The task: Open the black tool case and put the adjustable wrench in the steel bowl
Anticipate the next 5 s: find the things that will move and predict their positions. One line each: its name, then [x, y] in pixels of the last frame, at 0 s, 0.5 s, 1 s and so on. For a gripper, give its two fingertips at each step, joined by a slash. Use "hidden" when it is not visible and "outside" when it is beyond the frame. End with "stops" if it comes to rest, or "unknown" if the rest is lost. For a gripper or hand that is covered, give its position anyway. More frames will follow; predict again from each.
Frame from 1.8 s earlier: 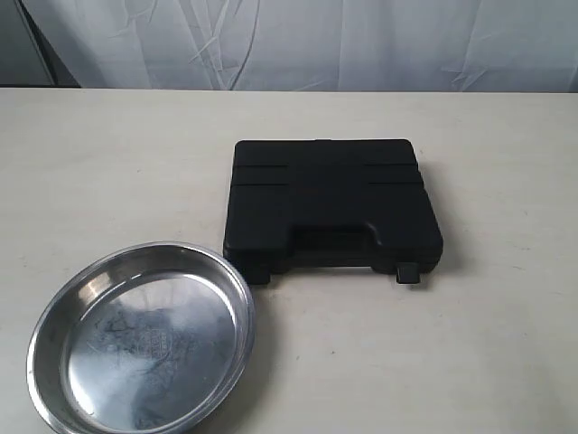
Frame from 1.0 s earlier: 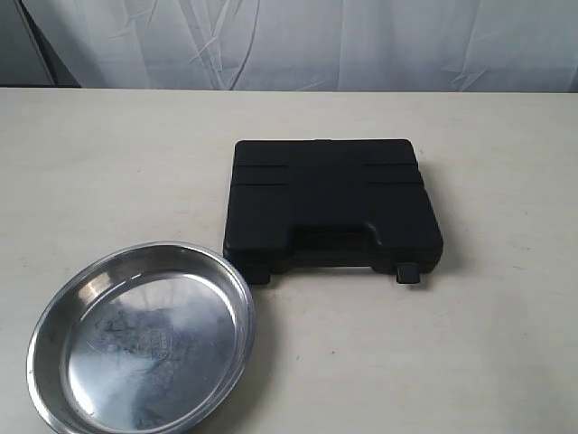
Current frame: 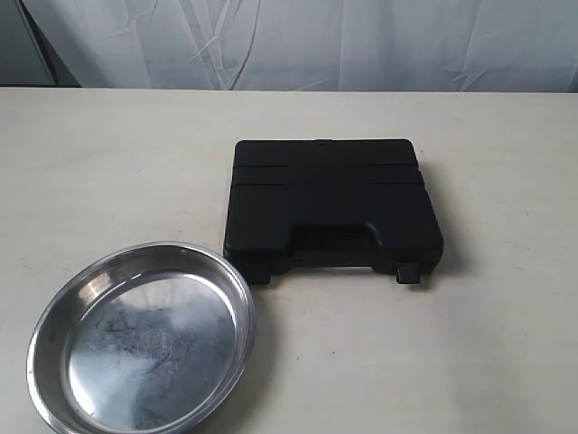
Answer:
black tool case: [331, 207] [331, 207] [331, 207] [331, 206] [331, 205] [331, 204] [331, 204] [330, 204] [329, 202] [329, 200] [328, 195]
robot's right gripper: outside [337, 227]/[340, 201] [327, 270]/[327, 241] [327, 275]/[327, 247] [325, 267]/[325, 253] [329, 277]/[328, 250] [334, 271]/[332, 249] [332, 267]/[330, 243] [331, 263]/[330, 244] [329, 255]/[329, 242] [325, 240]/[325, 226]

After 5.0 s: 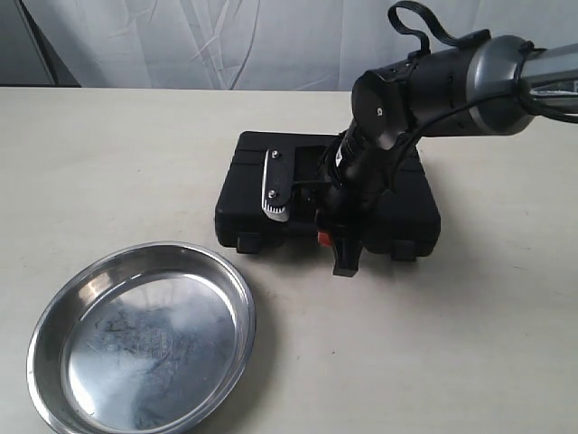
black tool case: [328, 195] [326, 198] [323, 198] [318, 194] [318, 193] [317, 192] [316, 191] stops
robot's left gripper: outside outside outside outside outside outside outside outside [149, 218]/[149, 218] [198, 221]/[198, 220] [203, 204]/[203, 204]
robot's right gripper: [325, 240]/[325, 226] [323, 261]/[324, 247] [318, 233]/[319, 218] [314, 218]/[315, 204] [313, 216]/[314, 201] [313, 214]/[314, 199] [311, 211]/[313, 196] [311, 210]/[312, 195] [310, 208]/[311, 193] [310, 207]/[311, 193] [308, 202]/[309, 187]

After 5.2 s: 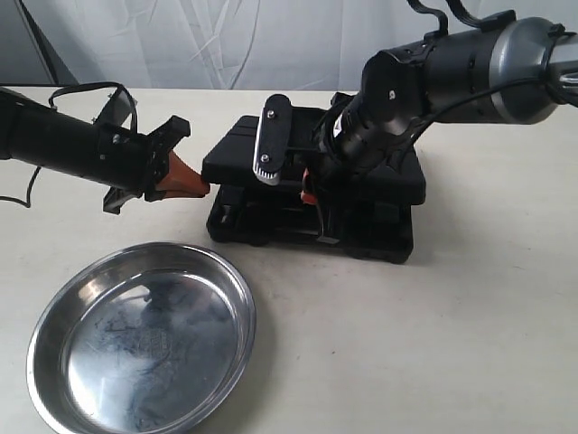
black tool case: [314, 186] [314, 186] [314, 186] [314, 186] [315, 178] [313, 168] [315, 131] [315, 145] [315, 150] stops
robot's left gripper: [203, 203]/[203, 203] [203, 200]/[203, 200] [203, 200]/[203, 200] [203, 200]/[203, 200] [204, 198]/[204, 197] [204, 198]/[204, 197] [204, 198]/[204, 198] [205, 208]/[205, 207] [157, 170]/[158, 170] [107, 179]/[108, 179] [41, 201]/[42, 202]
robot's right gripper: [307, 201]/[309, 186] [299, 175]/[305, 135] [299, 189]/[299, 188] [300, 222]/[300, 221] [297, 194]/[297, 194] [283, 146]/[283, 146] [322, 51]/[322, 50] [347, 47]/[348, 47] [336, 100]/[336, 100] [326, 124]/[326, 124] [283, 86]/[283, 86]

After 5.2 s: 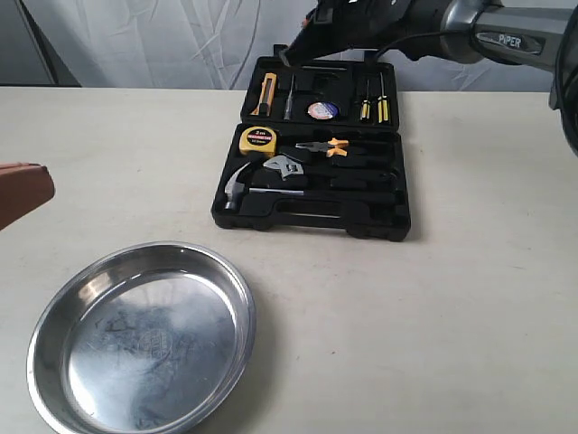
robot's left gripper: [35, 204]/[36, 204] outside outside outside [39, 369]/[39, 370] [36, 357]/[36, 357] stops
robot's right gripper: [309, 28]/[309, 28] [387, 109]/[387, 109] [325, 173]/[325, 173] [280, 169]/[280, 169] [285, 120]/[285, 120] [360, 164]/[360, 164] [299, 148]/[299, 148] [323, 151]/[334, 137] [330, 172]/[338, 147] [323, 178]/[329, 152] [316, 182]/[320, 156]

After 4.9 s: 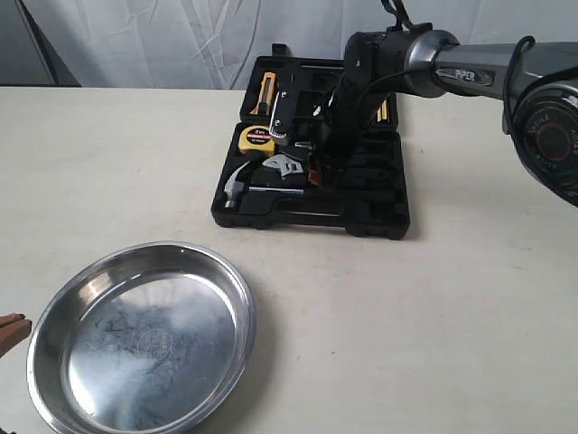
black-handled adjustable wrench: [326, 171] [326, 170] [325, 169] [324, 166] [324, 162] [323, 160] [323, 163] [322, 166] [312, 158] [298, 148] [184, 216]
robot's right gripper: [317, 182]/[322, 156] [316, 181]/[319, 168] [316, 178]/[319, 164] [316, 168]/[319, 154] [306, 153]/[307, 149] [308, 161]/[309, 157] [310, 171]/[311, 168] [311, 186]/[316, 172] [312, 177]/[314, 173] [289, 149]/[291, 146] [180, 223]/[181, 220]

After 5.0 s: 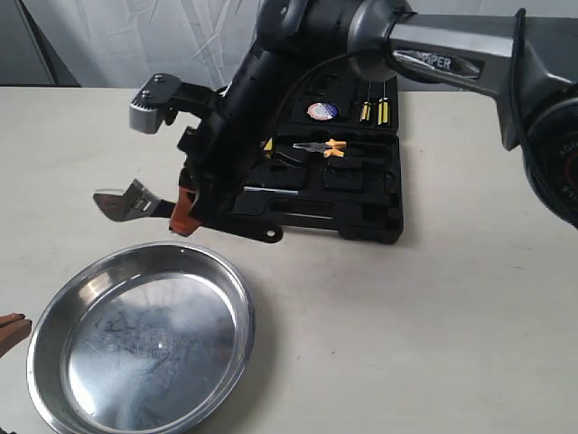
black-handled adjustable wrench: [184, 216] [148, 297] [143, 320] [151, 319] [154, 325] stops
robot's left gripper: [36, 357]/[36, 357] [34, 355]/[35, 355] [34, 355]/[35, 355] [34, 355]/[35, 355] [34, 355]/[35, 355] [34, 355]/[35, 355] [16, 350]/[16, 351] [7, 343]/[7, 344] stops
robot's right gripper: [180, 223]/[181, 220] [137, 326]/[138, 321] [131, 335]/[132, 329] [141, 331]/[142, 325] [144, 343]/[148, 318] [150, 340]/[153, 316] [187, 187]/[187, 186] [293, 107]/[293, 107] [444, 120]/[444, 120] [513, 90]/[513, 90] outside

